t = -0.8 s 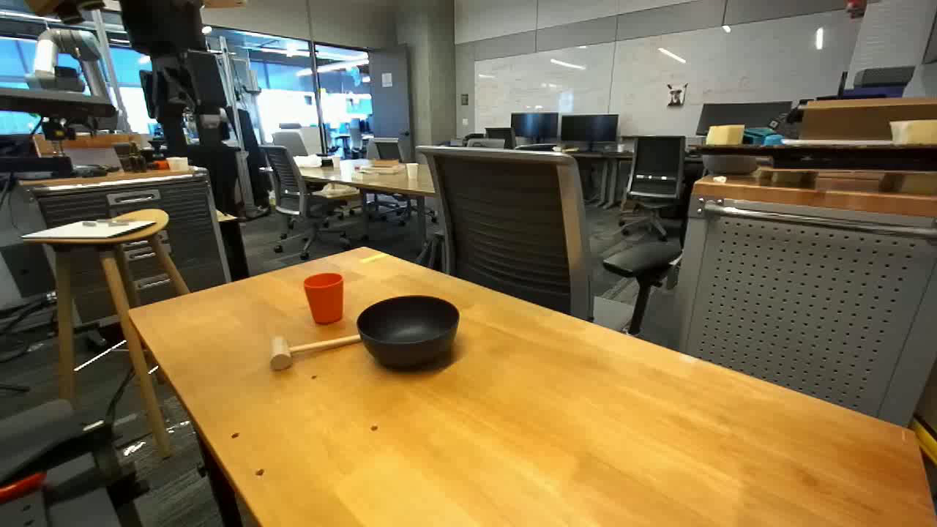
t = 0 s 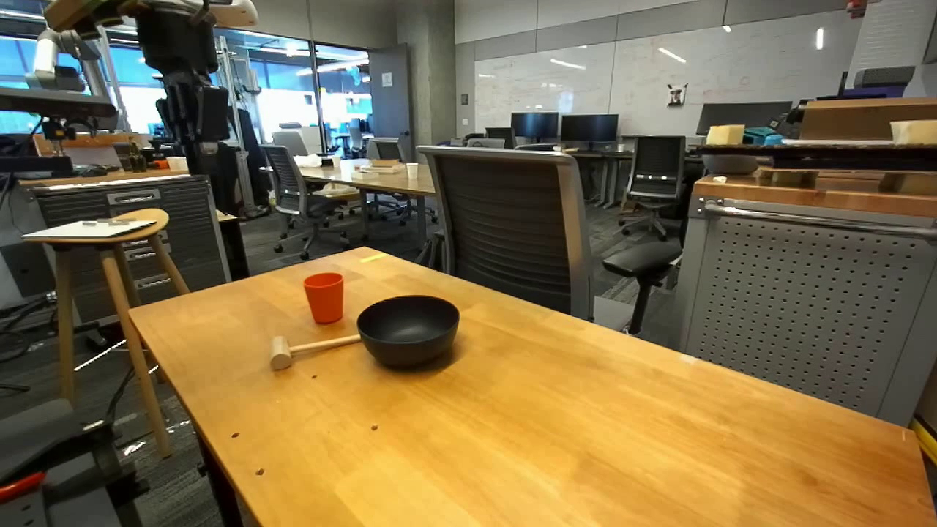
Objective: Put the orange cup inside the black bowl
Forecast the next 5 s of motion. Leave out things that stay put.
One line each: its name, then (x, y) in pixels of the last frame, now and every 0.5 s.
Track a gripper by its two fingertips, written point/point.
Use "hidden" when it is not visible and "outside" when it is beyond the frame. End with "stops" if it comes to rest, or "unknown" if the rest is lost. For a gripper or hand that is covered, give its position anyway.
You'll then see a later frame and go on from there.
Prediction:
orange cup: (325, 297) (325, 297) (325, 297) (325, 297) (325, 297) (325, 297) (324, 297) (323, 297) (313, 296) (329, 261) (357, 238)
gripper: (212, 172)/(201, 174) (242, 188)/(242, 188) (290, 206)/(279, 208) (327, 233)/(295, 235) (349, 256)/(312, 257) (345, 279)/(308, 276) (346, 294)/(310, 289) (343, 303)/(319, 300) (330, 304)/(326, 303) (342, 260)/(340, 260) (377, 215)/(376, 215)

